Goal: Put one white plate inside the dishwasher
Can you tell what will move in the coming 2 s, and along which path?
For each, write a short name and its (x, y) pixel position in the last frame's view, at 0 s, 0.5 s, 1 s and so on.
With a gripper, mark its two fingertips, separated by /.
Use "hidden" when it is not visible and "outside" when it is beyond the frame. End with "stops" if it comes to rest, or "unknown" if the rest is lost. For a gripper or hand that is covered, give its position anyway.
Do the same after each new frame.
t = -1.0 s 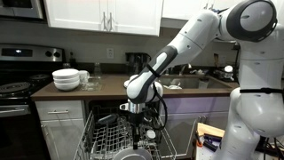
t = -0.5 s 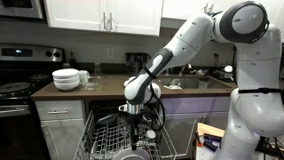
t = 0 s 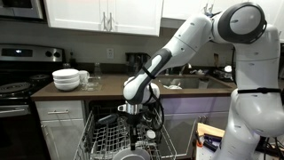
gripper: (133, 149)/(133, 150) (132, 146)/(133, 151) (131, 143)/(133, 151) (134, 144)/(133, 155) (135, 144)/(134, 155)

